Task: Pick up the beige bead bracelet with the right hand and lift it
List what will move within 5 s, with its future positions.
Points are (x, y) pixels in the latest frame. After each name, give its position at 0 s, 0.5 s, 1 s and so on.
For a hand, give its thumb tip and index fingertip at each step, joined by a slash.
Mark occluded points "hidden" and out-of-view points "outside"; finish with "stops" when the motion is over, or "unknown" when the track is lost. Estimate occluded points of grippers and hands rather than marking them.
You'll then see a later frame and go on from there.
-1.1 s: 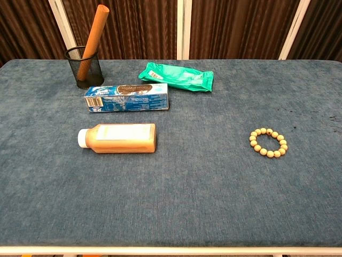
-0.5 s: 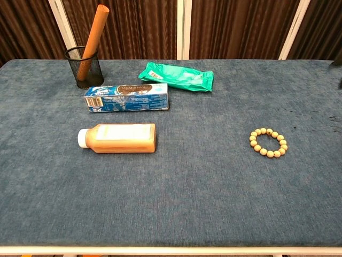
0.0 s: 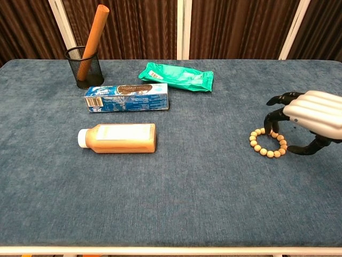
beige bead bracelet: (268, 142) (268, 142) (269, 143) (269, 139) (271, 117) (269, 84) (263, 83) (257, 77) (252, 81) (243, 83) (238, 83)
right robot hand: (287, 148)/(268, 133) (284, 154)/(269, 143) (283, 156)/(278, 150) (281, 147)/(276, 141) (283, 105)/(279, 102) (289, 71)/(279, 73) (288, 59)/(255, 63) (285, 34)/(243, 62) (262, 47)/(245, 69) (249, 60)/(237, 73) (247, 65)/(230, 74)

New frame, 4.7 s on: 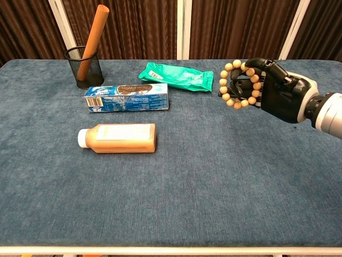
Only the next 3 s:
beige bead bracelet: (240, 84) (237, 82) (237, 79) (236, 76) (235, 78) (227, 124) (222, 136)
right robot hand: (246, 64)/(234, 75) (248, 66)/(227, 73) (249, 69)/(222, 70) (250, 63)/(221, 66) (251, 57)/(224, 69) (249, 105)/(234, 73) outside

